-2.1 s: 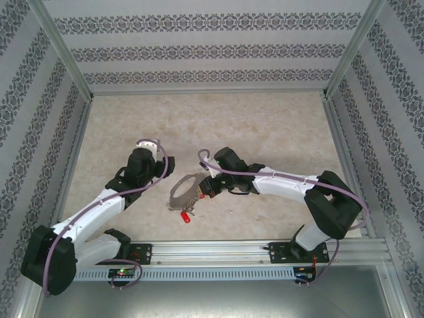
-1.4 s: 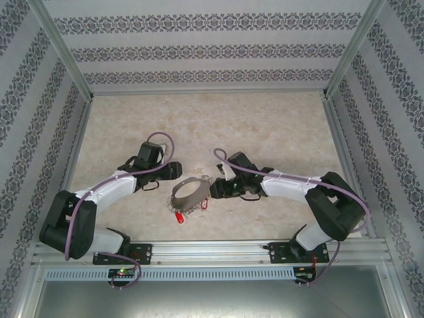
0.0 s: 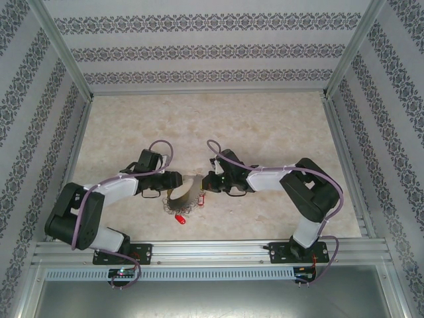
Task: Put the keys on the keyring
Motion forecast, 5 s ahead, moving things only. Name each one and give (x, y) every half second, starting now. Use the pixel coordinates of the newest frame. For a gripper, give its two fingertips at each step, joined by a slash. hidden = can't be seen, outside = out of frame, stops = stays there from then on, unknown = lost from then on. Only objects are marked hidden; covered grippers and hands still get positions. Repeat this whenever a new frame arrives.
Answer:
metal keyring plate with small rings: (184, 192) (186, 184) (188, 175) (189, 166) (189, 158) (189, 149) (191, 139) (191, 136) (185, 141) (176, 147) (175, 148)
key with red tag: (180, 218) (183, 212) (186, 205) (190, 196) (194, 185) (199, 174) (195, 164) (192, 161) (184, 167) (171, 178) hidden
key with red labelled tag: (201, 199) (201, 194) (201, 188) (202, 179) (203, 168) (205, 157) (207, 148) (206, 147) (200, 155) (190, 165) hidden
robot's left gripper: (172, 184)/(182, 182) (160, 171)/(176, 170) (170, 161)/(183, 165) (180, 165)/(183, 166) (184, 164)/(185, 164) (179, 147)/(179, 147) (179, 137)/(179, 138) (181, 135)/(182, 135) (180, 140)/(180, 141) (171, 143)/(171, 144) (171, 141)/(171, 142)
robot's right gripper: (202, 187)/(202, 187) (199, 176)/(200, 176) (206, 159)/(206, 159) (207, 161)/(207, 161) (208, 156)/(208, 155) (230, 127)/(238, 122) (221, 162)/(223, 155) (217, 156)/(219, 151) (217, 155)/(219, 150) (214, 155)/(217, 150) (193, 171)/(195, 166)

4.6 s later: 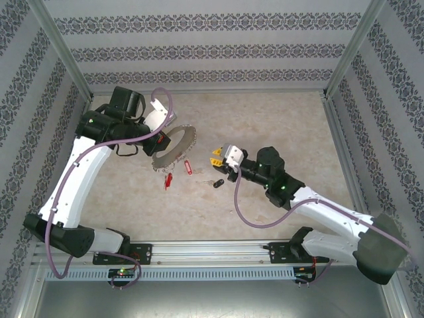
key with red tag: (168, 180) hidden hidden hidden (169, 170) (171, 170) (169, 171) (174, 180) stops
key with red labelled tag: (188, 167) hidden hidden hidden hidden (188, 159) hidden (178, 179) stops
robot's right gripper: (210, 159)/(213, 154) (190, 171)/(192, 167) (183, 167)/(185, 164) (181, 167)/(182, 165) (181, 165)/(182, 163) stops

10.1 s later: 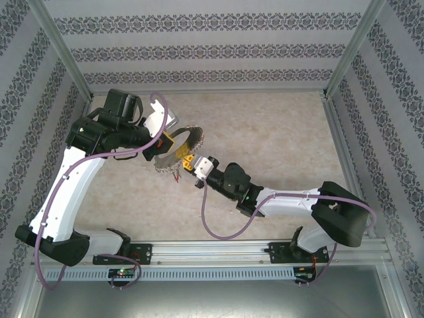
metal keyring plate with small rings: (178, 148) (179, 149) (183, 152) (182, 161) (180, 172) (179, 179) (178, 187) (178, 192) (178, 188) (179, 183) (183, 181)
key with red tag: (176, 176) (177, 176) (190, 178) hidden hidden hidden hidden (191, 213) hidden hidden hidden
key with red labelled tag: (178, 174) (179, 174) (192, 177) hidden hidden hidden hidden (189, 210) hidden hidden hidden
robot's left gripper: (174, 143)/(174, 144) (174, 143)/(175, 143) (177, 147)/(181, 149) (160, 156)/(174, 159) (145, 156)/(162, 159) (162, 161)/(169, 167) (146, 158)/(155, 162) (144, 156)/(153, 160) (143, 159)/(152, 161) (156, 162)/(164, 169) (172, 171)/(176, 181)
robot's right gripper: (184, 160)/(185, 158) (186, 160)/(186, 160) (198, 162)/(198, 162) (197, 160)/(197, 160) (190, 162)/(190, 162) (190, 172)/(190, 172) (188, 182)/(188, 182) (190, 189)/(190, 189) (194, 207)/(194, 207) (188, 181)/(188, 181) (188, 173)/(188, 172)

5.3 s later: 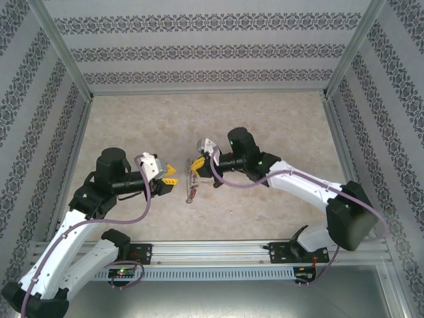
key with red tag: (192, 193) (203, 193) (193, 193) (203, 190) (203, 192) (200, 197) (201, 198) (201, 196) stops
key with red labelled tag: (194, 190) (202, 191) (193, 191) (202, 188) (202, 190) (200, 195) (200, 196) (201, 195) stops
robot's left gripper: (176, 172)/(179, 181) (179, 169)/(182, 178) (184, 172)/(186, 181) (188, 171)/(190, 179) (187, 170)/(189, 179) (186, 171)/(188, 178) (188, 173)/(189, 177) stops

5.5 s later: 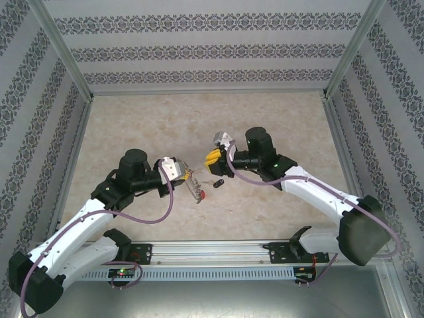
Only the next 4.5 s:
robot's right gripper: (205, 165)/(207, 159) (216, 173)/(220, 172) (214, 181)/(219, 181) (212, 184)/(216, 183) (211, 184)/(215, 184) (212, 185)/(214, 184) (212, 183)/(212, 183) (216, 179)/(217, 179) (213, 181)/(214, 181) (209, 182)/(213, 181)

